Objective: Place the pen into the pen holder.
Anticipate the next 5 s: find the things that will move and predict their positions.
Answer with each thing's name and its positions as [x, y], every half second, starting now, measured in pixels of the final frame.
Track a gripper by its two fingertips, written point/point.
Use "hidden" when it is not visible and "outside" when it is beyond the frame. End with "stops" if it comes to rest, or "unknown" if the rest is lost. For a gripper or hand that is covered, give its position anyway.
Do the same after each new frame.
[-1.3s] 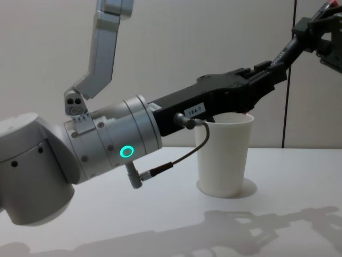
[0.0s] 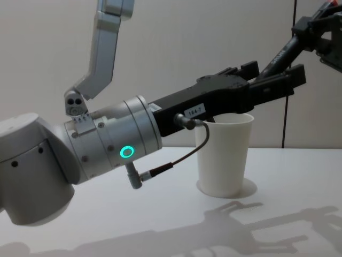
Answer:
black marker with red ends: [287, 56] [300, 52] [310, 47] [289, 43] [274, 42] [265, 49] [254, 61] [244, 95] [236, 138] [231, 142] [231, 142]
right gripper: [298, 28]/[309, 30] [308, 27]/[319, 29] [317, 22]/[328, 25] [298, 17]/[308, 21] [277, 19]/[288, 22] [265, 30]/[276, 32] [254, 41]/[266, 43] [244, 49]/[266, 54] [234, 50]/[281, 67] [235, 44]/[289, 66] [250, 30]/[289, 44]

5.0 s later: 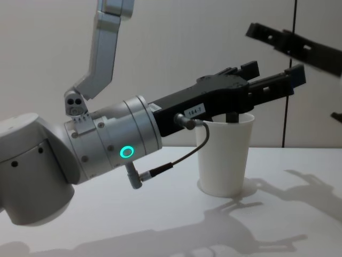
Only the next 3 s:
left gripper: [256, 69]/[301, 74] [256, 69]/[301, 74] [240, 78]/[286, 85] [207, 94]/[253, 104] [175, 102]/[222, 114] [146, 103]/[193, 117] [117, 103]/[164, 120]
right gripper: [250, 30]/[289, 44] [281, 11]/[320, 21] [283, 37]/[323, 47] [289, 87]/[333, 91] [294, 116]/[341, 113] [295, 118]/[341, 116] [296, 121]/[341, 120]

